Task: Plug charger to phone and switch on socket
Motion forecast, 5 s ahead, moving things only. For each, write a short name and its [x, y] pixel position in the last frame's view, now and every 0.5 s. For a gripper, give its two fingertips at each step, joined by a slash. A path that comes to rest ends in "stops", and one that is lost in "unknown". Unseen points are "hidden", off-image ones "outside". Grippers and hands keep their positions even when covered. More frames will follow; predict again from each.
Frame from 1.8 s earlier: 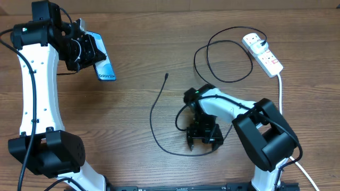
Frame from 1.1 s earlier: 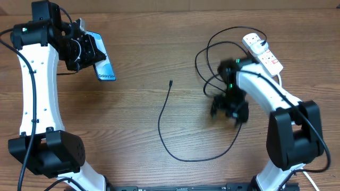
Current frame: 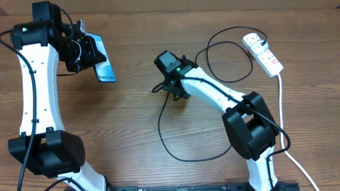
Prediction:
blue Galaxy smartphone: [101, 58] [101, 58] [101, 58] [101, 58] [101, 58] [108, 48] [114, 31] [116, 27] [126, 31] stops
black charger cable: [216, 92] [216, 92] [216, 93] [216, 93] [216, 93] [215, 93] [211, 89] [206, 87] stops
robot's left gripper: [104, 60]/[104, 60] [104, 60]/[104, 60] [104, 60]/[104, 60] [104, 61]/[104, 61] [104, 61]/[104, 61] [108, 55]/[108, 55] [121, 27]/[121, 27] [122, 24]/[122, 24] [134, 30]/[134, 30] stops
robot's right gripper: [171, 85]/[184, 90] [172, 89]/[185, 92] [177, 95]/[187, 97] [180, 91]/[183, 92] [180, 90]/[181, 91] [175, 91]/[175, 91] [154, 76]/[154, 76] [138, 85]/[138, 85] [138, 82]/[138, 82] [139, 79]/[139, 79] [139, 78]/[139, 78]

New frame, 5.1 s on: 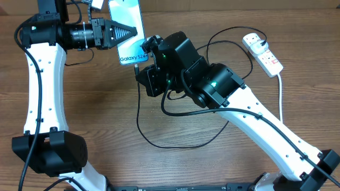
blue Galaxy smartphone: [128, 32] [129, 32] [129, 32] [129, 33] [129, 34] [130, 36] [130, 37] [118, 48] [104, 61] [97, 66] [95, 69]
robot's left gripper: [135, 31]/[135, 31] [135, 31]/[135, 31] [135, 32]/[135, 32] [136, 33]/[136, 33] [136, 34]/[136, 34] [137, 37]/[137, 37] [137, 38]/[137, 38] [126, 49]/[126, 49] [104, 63]/[104, 63] [95, 67]/[95, 67] [96, 69]/[96, 69]
robot's right gripper: [139, 78]/[139, 78] [139, 78]/[139, 78] [138, 77]/[138, 77] [138, 77]/[138, 77] [138, 78]/[138, 78] [141, 74]/[141, 74] [145, 78]/[151, 76] [148, 83]/[170, 78] [138, 77]/[164, 75] [128, 65]/[152, 64] [139, 75]/[154, 75]

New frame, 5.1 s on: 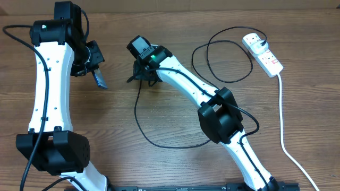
black charger cable: [204, 86] [204, 86] [207, 88] [217, 94] [220, 95] stops
robot's right gripper: [140, 74]/[154, 75] [136, 87]/[150, 87] [157, 90]/[162, 91] [177, 108]/[177, 108] [179, 111]/[182, 111] [175, 99]/[189, 99] [180, 99]/[189, 100] [180, 98]/[187, 99] stops

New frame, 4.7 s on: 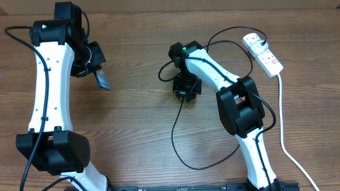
blue Galaxy smartphone: [97, 70] [97, 70] [106, 59] [126, 38] [135, 28] stops
black charger cable: [220, 94] [220, 94] [219, 94] [213, 89] [209, 86] [208, 85] stops
robot's left gripper: [98, 70]/[98, 70] [98, 70]/[99, 70] [103, 65]/[103, 65] [135, 31]/[135, 31] [143, 26]/[143, 26] stops
robot's right gripper: [182, 100]/[188, 100] [181, 99]/[186, 99] [181, 98]/[181, 98] [157, 85]/[157, 85] [149, 79]/[149, 79] [148, 73]/[148, 73] [145, 73]/[145, 73] [144, 73]/[144, 73] stops

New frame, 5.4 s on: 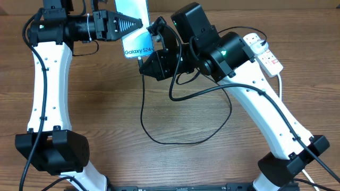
blue Galaxy smartphone: [134, 27] [133, 27] [133, 26] [133, 27] [134, 31] [126, 44] [118, 51] stops
black charger cable: [206, 83] [206, 82] [206, 82] [202, 81] [204, 83] [210, 84] [212, 86] stops
robot's left gripper: [141, 24]/[141, 24] [140, 24]/[140, 24] [140, 23]/[140, 23] [140, 24]/[140, 24] [142, 25]/[142, 25] [126, 51]/[126, 51] [120, 54]/[120, 54] stops
robot's right gripper: [143, 70]/[143, 70] [143, 69]/[143, 69] [142, 68]/[142, 68] [137, 66]/[137, 66] [147, 65]/[147, 65] [178, 65]/[178, 65] [170, 83]/[170, 83] [166, 89]/[177, 90] [162, 67]/[178, 71] [162, 75]/[175, 78] [164, 81]/[172, 83]

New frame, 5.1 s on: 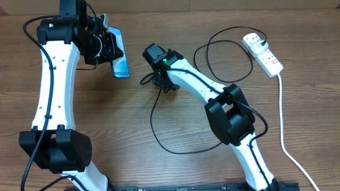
blue Galaxy smartphone: [117, 53] [117, 53] [122, 42] [126, 32] [129, 23] stops
black charger cable: [212, 88] [212, 88] [211, 87] [210, 85] [209, 84] [206, 82] [205, 81] stops
robot's left gripper: [120, 55]/[120, 55] [120, 55]/[120, 55] [124, 51]/[124, 51] [134, 21]/[134, 21] stops
robot's right gripper: [164, 81]/[172, 83] [168, 84]/[171, 85] [164, 85]/[164, 85] [149, 73]/[149, 73] [144, 74]/[144, 74] [142, 70]/[142, 70] [142, 69]/[142, 69] [140, 70]/[140, 70] stops

